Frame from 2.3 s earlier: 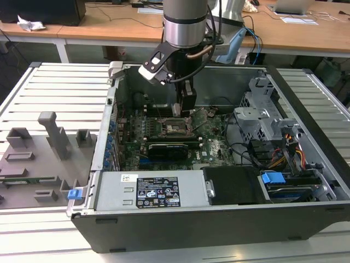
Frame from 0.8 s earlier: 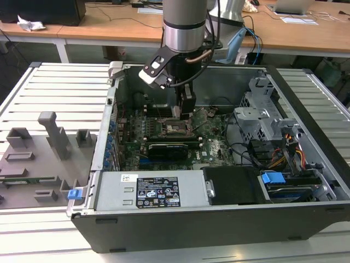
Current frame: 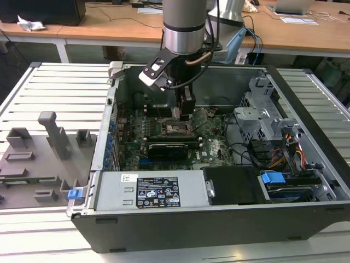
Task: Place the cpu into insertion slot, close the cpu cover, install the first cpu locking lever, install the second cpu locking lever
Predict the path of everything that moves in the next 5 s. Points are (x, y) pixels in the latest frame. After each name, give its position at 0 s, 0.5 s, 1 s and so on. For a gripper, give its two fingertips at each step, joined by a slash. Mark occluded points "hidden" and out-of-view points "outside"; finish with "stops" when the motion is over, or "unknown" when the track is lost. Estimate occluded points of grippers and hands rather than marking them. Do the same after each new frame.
silver CPU chip: (180, 113) (180, 114) (180, 114) (180, 115) (180, 116) (180, 116) (179, 116) (179, 117) (179, 117) (178, 118) (178, 120)
gripper: (184, 120)/(181, 109) (184, 121)/(181, 109) (183, 123)/(181, 111) (183, 123)/(181, 111) (183, 123)/(181, 111) (183, 123)/(181, 112) (183, 124)/(181, 112) (182, 124)/(181, 113) (182, 125)/(181, 113) (181, 125)/(180, 114) (180, 128)/(178, 116)

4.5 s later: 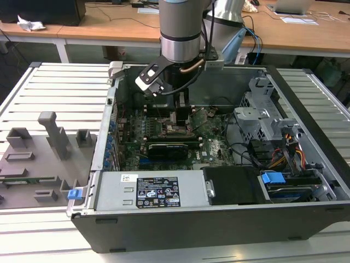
gripper: (181, 125)/(180, 114) (180, 128)/(178, 116) (179, 129)/(177, 117) stops

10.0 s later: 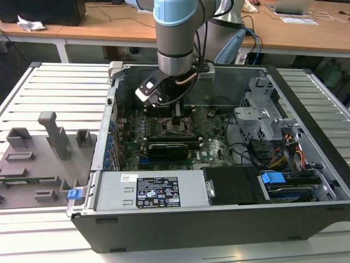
gripper: (177, 127)/(176, 122) (176, 124)/(176, 124) (176, 123)/(176, 123) (176, 122)/(176, 122) (177, 118)/(177, 117) (178, 109)/(178, 109) (178, 109)/(178, 108) (179, 110)/(179, 110) (183, 110)/(183, 110) (187, 110)/(187, 110) (190, 110)/(190, 110)

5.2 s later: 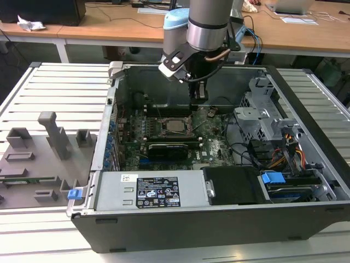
gripper: (193, 110)/(193, 110) (196, 111)/(196, 111) (197, 112)/(197, 112) (198, 112)/(198, 112) (200, 112)/(200, 112) (201, 112)/(201, 112) (202, 111)/(202, 111) (204, 111)/(204, 111) (207, 110)/(207, 110) (210, 111)/(210, 111) (212, 112)/(212, 112)

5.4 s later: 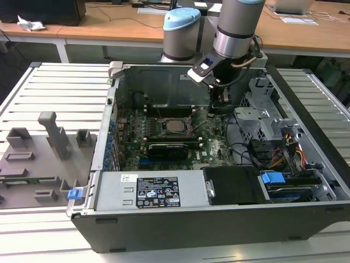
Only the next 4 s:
gripper: (212, 113)/(212, 113) (212, 114)/(212, 114) (212, 116)/(211, 115) (210, 116)/(210, 116) (208, 116)/(208, 116) (205, 116)/(205, 116) (203, 116)/(203, 116) (201, 116)/(201, 116) (199, 116)/(199, 116)

